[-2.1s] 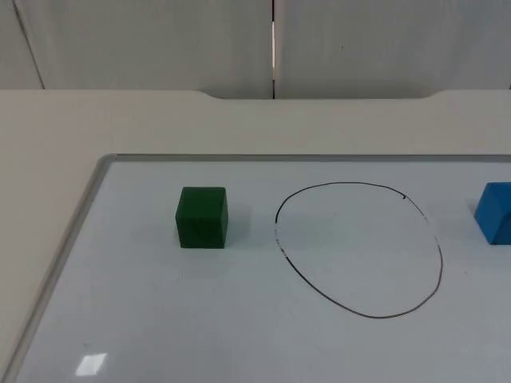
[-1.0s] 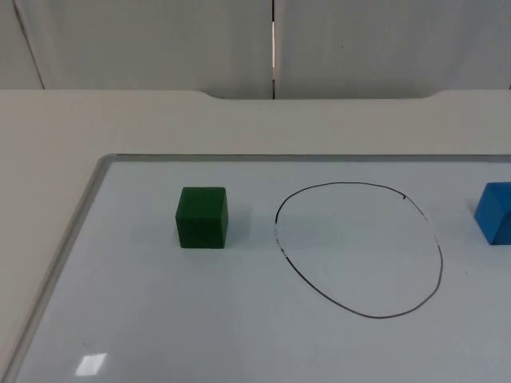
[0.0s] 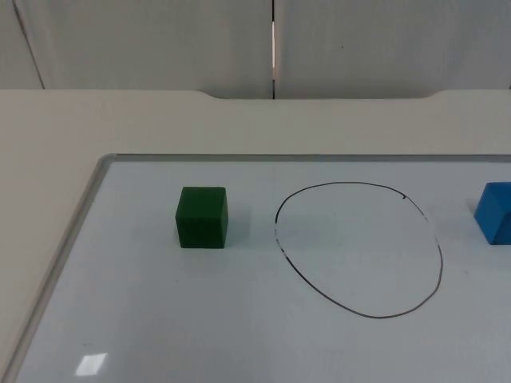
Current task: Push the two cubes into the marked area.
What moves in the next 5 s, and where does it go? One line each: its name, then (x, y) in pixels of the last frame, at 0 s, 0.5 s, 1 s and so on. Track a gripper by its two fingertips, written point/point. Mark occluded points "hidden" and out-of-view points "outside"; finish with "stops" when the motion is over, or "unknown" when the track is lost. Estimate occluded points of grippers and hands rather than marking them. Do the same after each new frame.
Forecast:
robot's left gripper: outside outside outside (4, 176)/(4, 176) (19, 197)/(19, 197) (48, 199)/(48, 199) (66, 223)/(66, 223) (60, 212)/(60, 212) (88, 193)/(88, 193) (117, 188)/(117, 188) (156, 209)/(156, 209)

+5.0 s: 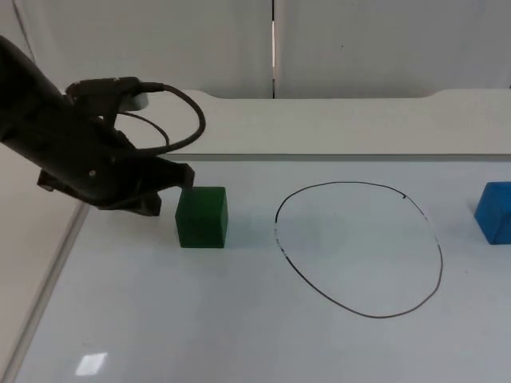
green cube: (202, 217) (202, 217) (205, 218) (214, 219) (225, 221) (244, 225) (247, 226) (270, 228) (275, 229) (286, 229) (299, 229)
robot's left gripper: (156, 209)/(156, 209) (165, 215)/(165, 215) (185, 226)/(185, 226) (190, 228)/(190, 228) (201, 226)/(201, 226) (219, 232)/(219, 232) (223, 233)/(223, 233) (240, 230)/(240, 230) (246, 228)/(246, 228) (258, 228)/(258, 228) (272, 225)/(272, 225)

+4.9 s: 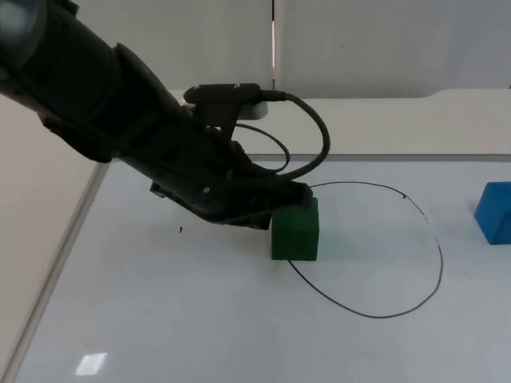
green cube: (295, 228) (315, 231) (315, 231) (318, 229) (325, 230) stops
robot's left gripper: (271, 224)/(271, 224) (292, 219)/(292, 219) (296, 209)/(296, 209) (287, 199)/(287, 199) (299, 230)/(299, 230) (274, 166)/(274, 166) outside outside outside outside outside

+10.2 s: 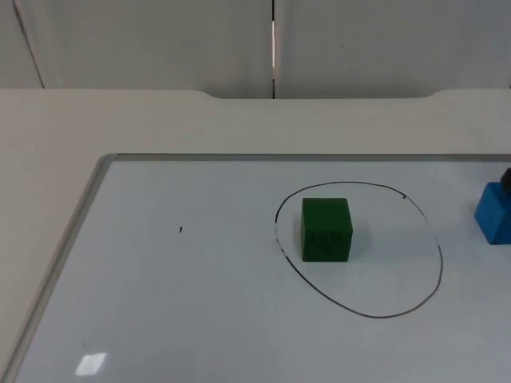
blue cube: (505, 213) (486, 213) (467, 213) (449, 215) (438, 217) (427, 218) (395, 221) (385, 223) stops
robot's right gripper: outside outside outside (508, 212)/(509, 212) (492, 214)/(492, 214) (486, 213)/(486, 213) (445, 210)/(445, 210) (438, 211)/(439, 211) (480, 126)/(480, 126) outside outside

